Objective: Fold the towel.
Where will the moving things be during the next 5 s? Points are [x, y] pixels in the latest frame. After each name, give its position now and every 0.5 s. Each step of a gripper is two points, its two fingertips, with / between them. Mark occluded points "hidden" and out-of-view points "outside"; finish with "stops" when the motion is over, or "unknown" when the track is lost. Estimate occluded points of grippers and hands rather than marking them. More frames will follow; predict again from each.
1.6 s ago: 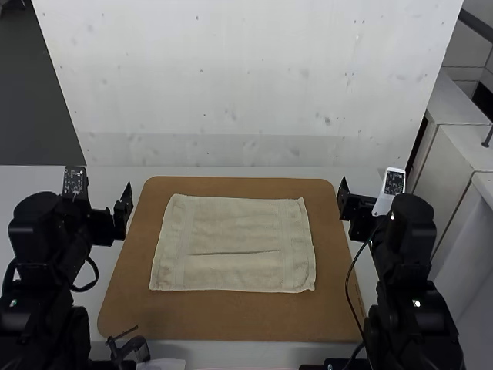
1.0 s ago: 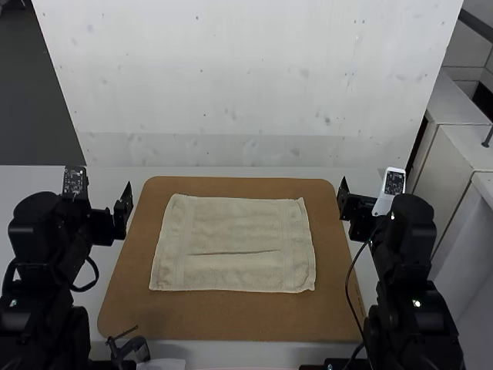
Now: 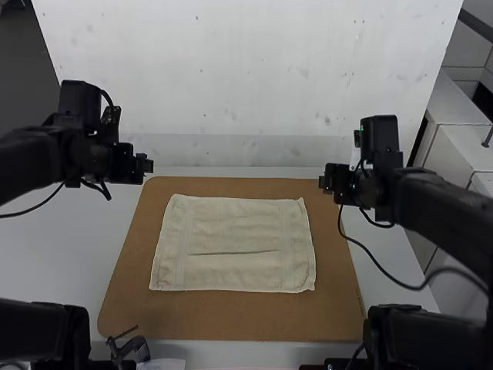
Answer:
beige towel: [233, 244] [233, 244] [233, 244] [233, 244] [233, 244] [233, 244] [240, 221] [245, 213] [246, 223] [248, 230] [249, 237]
left gripper: [153, 168]/[123, 160] [159, 178]/[127, 178] [165, 189]/[132, 196] [180, 202]/[149, 200] [189, 208]/[160, 205] [181, 208]/[172, 207] [179, 185]/[175, 184] [180, 185]/[176, 183] [179, 208]/[175, 206] [177, 229]/[173, 228] [176, 246]/[172, 244]
right gripper: [320, 183]/[353, 180] [306, 195]/[332, 192] [292, 206]/[311, 205] [291, 207]/[299, 207] [291, 207]/[297, 207] [291, 209]/[297, 208] [294, 173]/[299, 173] [301, 170]/[306, 170] [307, 191]/[311, 191] [309, 203]/[314, 203] [311, 214]/[315, 214]

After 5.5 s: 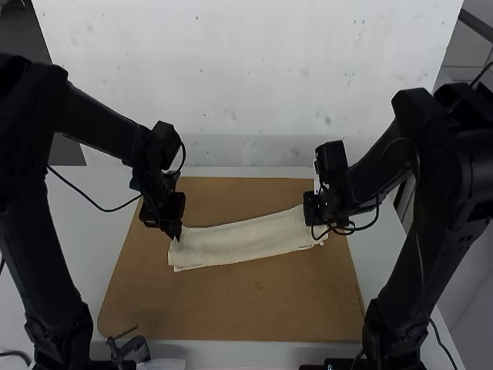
beige towel: [248, 239] [247, 242] [247, 243] [262, 240] [278, 235] [293, 230] [300, 227] [293, 227] [289, 227] stops
left gripper: [179, 240]/[173, 240] [181, 214]/[147, 215] [176, 210]/[142, 211] [173, 213]/[138, 214] [168, 209]/[132, 212] [164, 206]/[126, 210] [161, 205]/[122, 210] [160, 207]/[121, 214] [159, 208]/[120, 217] [158, 210]/[119, 219] [156, 212]/[117, 222]
right gripper: [307, 218]/[312, 218] [304, 221]/[324, 224] [305, 232]/[325, 235] [322, 231]/[327, 232] [315, 223]/[320, 223] [309, 215]/[314, 215] [295, 210]/[300, 209] [269, 209]/[274, 208] [260, 214]/[265, 213] [264, 224]/[269, 223] [255, 218]/[264, 216]

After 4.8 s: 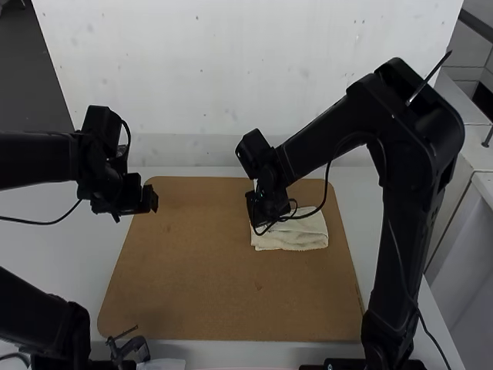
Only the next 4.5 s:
left gripper: [156, 213]/[117, 223] [156, 211]/[117, 222] [156, 209]/[118, 220] [158, 200]/[120, 209] [159, 191]/[122, 197] [157, 176]/[117, 178] [139, 154]/[94, 156] [111, 143]/[64, 150] [107, 157]/[58, 163] [127, 186]/[77, 186]
right gripper: [255, 228]/[260, 227] [256, 202]/[269, 201] [257, 177]/[277, 176] [294, 165]/[323, 167] [331, 153]/[368, 158] [355, 147]/[399, 154] [357, 149]/[406, 157] [355, 151]/[405, 158] [351, 162]/[401, 167] [344, 177]/[394, 179]

